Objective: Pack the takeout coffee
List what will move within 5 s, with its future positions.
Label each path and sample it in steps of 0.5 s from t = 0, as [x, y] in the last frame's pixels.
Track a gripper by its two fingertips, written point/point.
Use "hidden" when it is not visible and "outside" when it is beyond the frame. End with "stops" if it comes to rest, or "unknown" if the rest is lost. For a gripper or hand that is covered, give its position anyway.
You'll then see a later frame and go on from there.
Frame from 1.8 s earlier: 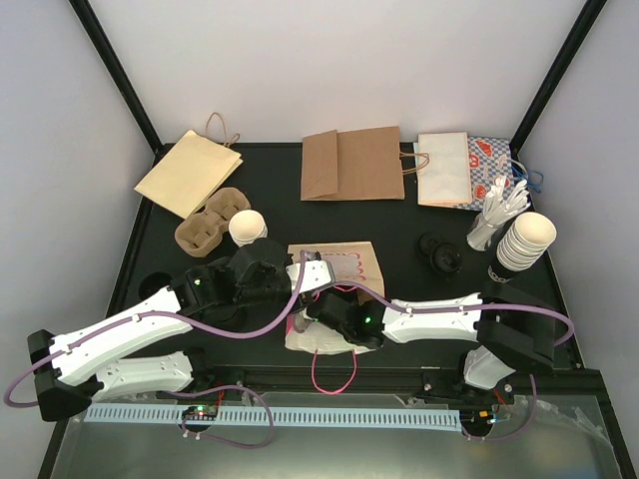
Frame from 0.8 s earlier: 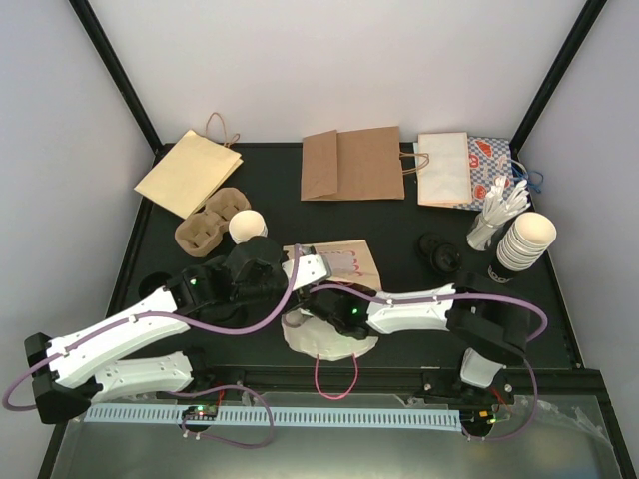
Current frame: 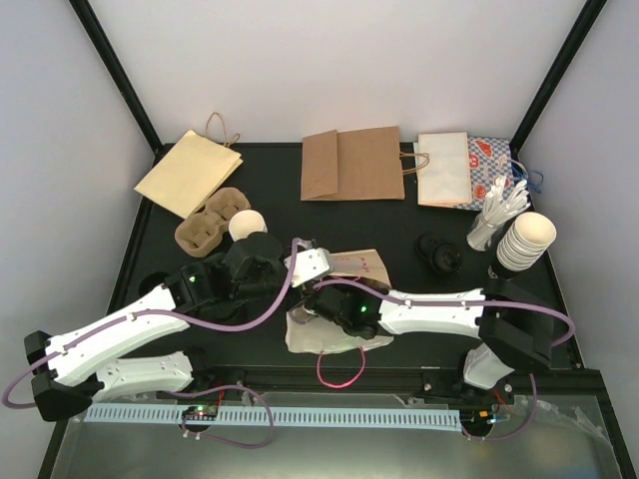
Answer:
pink and cream paper bag: [337, 301] [348, 304] [352, 301] [346, 296] [342, 292] [343, 289] [345, 280] [345, 263] [347, 252] stops
brown pulp cup carrier: hidden hidden [351, 307] [346, 301] [344, 298] [345, 296] [345, 288] [347, 271] [347, 261] stops
robot's left gripper: [329, 276]/[329, 276] [335, 269]/[335, 269] [334, 270]/[334, 270] [331, 266]/[331, 266] [327, 258]/[327, 258] [327, 258]/[327, 258] [324, 245]/[324, 245] [318, 238]/[318, 238] [306, 234]/[313, 230] [286, 234]/[311, 224] [260, 241]/[288, 239]
robot's right gripper: [341, 285]/[341, 285] [342, 288]/[342, 288] [341, 286]/[341, 286] [337, 291]/[337, 291] [351, 301]/[351, 301] [355, 269]/[355, 269] [389, 211]/[417, 194] [394, 222]/[430, 216] [416, 204]/[452, 207] [416, 212]/[453, 213] [416, 218]/[453, 218]

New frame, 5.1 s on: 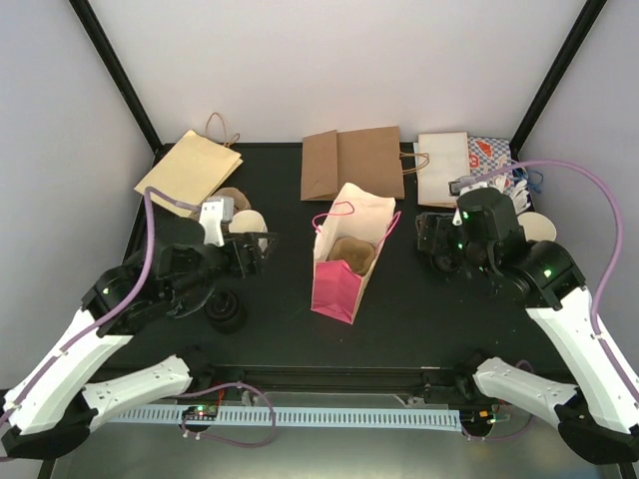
robot's left gripper: [249, 237]/[278, 236] [214, 235]/[253, 231] [227, 238]/[256, 240] [243, 229]/[265, 232] [244, 226]/[263, 230] [251, 227]/[264, 230] [257, 232]/[261, 233] [251, 227]/[251, 227] [252, 228]/[252, 228] [254, 230]/[254, 230] [252, 233]/[253, 233]
robot's right gripper: [418, 219]/[457, 219] [418, 232]/[462, 234] [426, 237]/[469, 243] [420, 243]/[462, 249] [418, 251]/[459, 258] [418, 251]/[459, 258] [418, 251]/[459, 258] [416, 252]/[456, 259] stops

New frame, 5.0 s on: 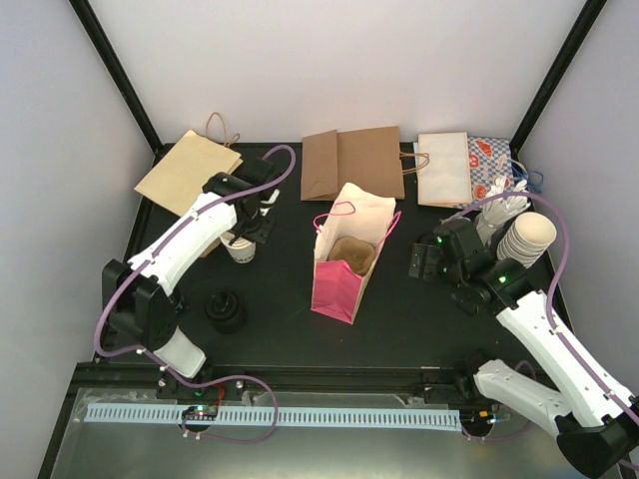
white paper cup: [238, 235] [247, 237] [246, 235] [247, 237] [245, 237] [244, 237] [246, 222] [253, 212] [275, 294] [299, 324] [314, 332]
robot's left gripper: [252, 233]/[252, 233] [259, 233]/[259, 233] [260, 232]/[261, 233] [260, 235]/[260, 235] [254, 235]/[254, 235] [248, 226]/[248, 226] [244, 214]/[244, 214] [254, 208]/[254, 208] [276, 290]/[276, 290] [300, 327]/[300, 327] [315, 332]/[315, 332]
robot's right gripper: [413, 255]/[453, 261] [412, 255]/[452, 261] [412, 255]/[452, 261] [412, 255]/[452, 261] [412, 255]/[452, 261] [412, 255]/[452, 261] [411, 256]/[451, 261] [410, 256]/[450, 261] [404, 269]/[442, 273] [391, 286]/[410, 290] [381, 289]/[381, 289]

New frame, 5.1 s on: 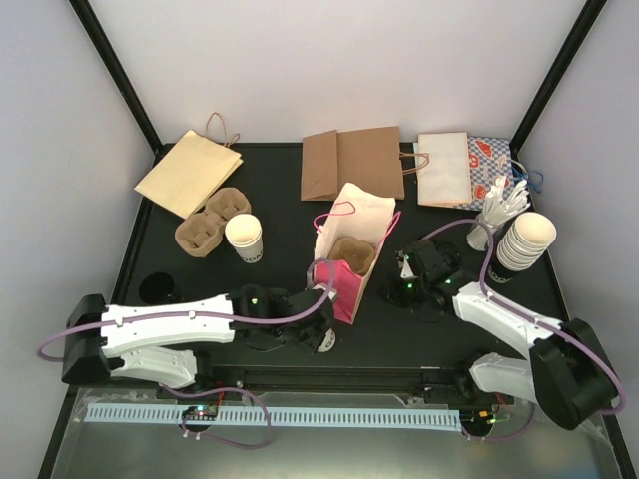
pink and cream paper bag: [351, 251] [349, 247] [333, 230] stops
brown pulp cup carrier: [349, 261] [348, 258] [334, 242] stops
white paper cup: [316, 332] hidden hidden [327, 321] hidden hidden hidden [360, 312] stops
robot's left gripper: [319, 331]/[319, 331] [319, 311]/[320, 311] [309, 294]/[309, 294] [319, 317]/[319, 317] [359, 326]/[359, 326] [368, 325]/[369, 325] [362, 313]/[380, 335] [334, 298]/[358, 326] [288, 300]/[315, 315] [275, 293]/[303, 303] [277, 285]/[305, 303]
robot's right gripper: [379, 293]/[379, 293] [363, 282]/[363, 282] [349, 258]/[349, 258] [365, 251]/[367, 252] [398, 253]/[412, 255] [414, 253]/[447, 261] [420, 254]/[454, 266] [432, 249]/[461, 266] stops

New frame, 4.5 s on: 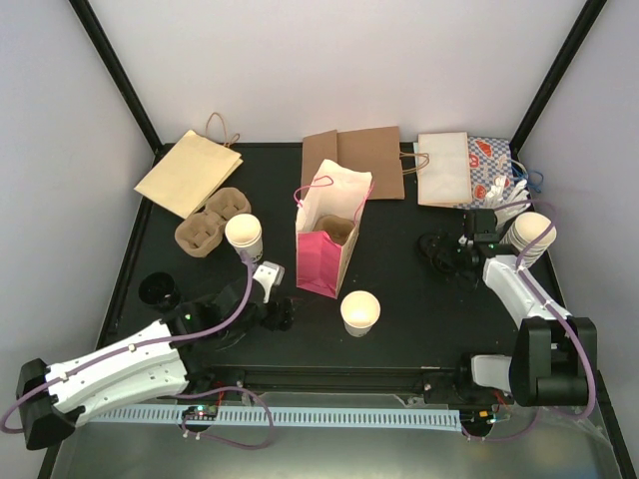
black cup lid: [446, 258] [446, 258] [446, 258] [446, 258] [446, 258] [442, 255] [425, 255] [417, 269] [408, 279] [400, 282] [391, 285]
robot's left gripper: [275, 292]/[302, 302] [276, 284]/[305, 302] [269, 283]/[300, 294] [270, 285]/[301, 295] [270, 285]/[301, 295] [271, 286]/[302, 296] [276, 288]/[306, 298] [276, 288]/[306, 299] [276, 288]/[306, 299] [279, 289]/[308, 300] [294, 298]/[320, 308]
robot's right gripper: [431, 246]/[459, 264] [431, 247]/[459, 265] [432, 249]/[460, 267] [437, 248]/[462, 268] [436, 247]/[457, 264] [439, 243]/[460, 258] [415, 245]/[437, 255] [410, 264]/[430, 274] [411, 271]/[430, 282] [407, 257]/[429, 263] [382, 276]/[407, 274]

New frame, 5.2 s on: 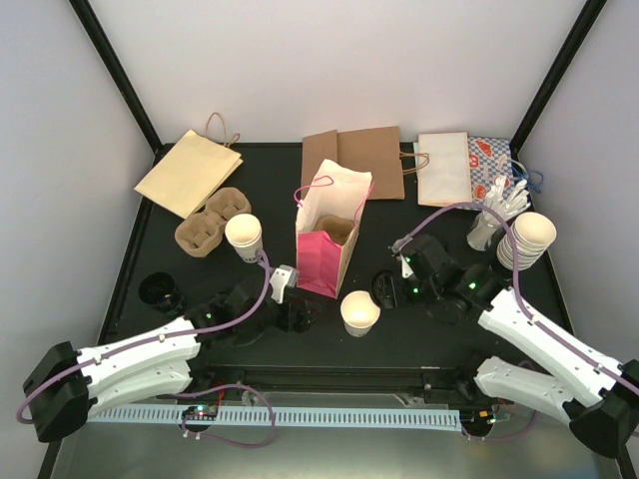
black cup lid: [384, 289] [368, 301] [361, 306] [360, 309] [358, 311] [357, 312] [355, 312] stops
robot's left gripper: [298, 300]/[323, 308] [308, 306]/[324, 310] [314, 308]/[329, 312] [315, 309]/[330, 313] [316, 311]/[331, 315] [317, 312]/[331, 316] [318, 313]/[331, 317] [319, 316]/[330, 319] [324, 314]/[335, 317] [323, 312]/[334, 315] [321, 308]/[331, 311]
robot's right gripper: [375, 289]/[400, 283] [360, 303]/[384, 292] [352, 308]/[377, 295] [352, 310]/[376, 296] [349, 314]/[373, 300] [347, 314]/[371, 299] [346, 314]/[370, 300] [344, 315]/[367, 300] [342, 317]/[364, 300] stops

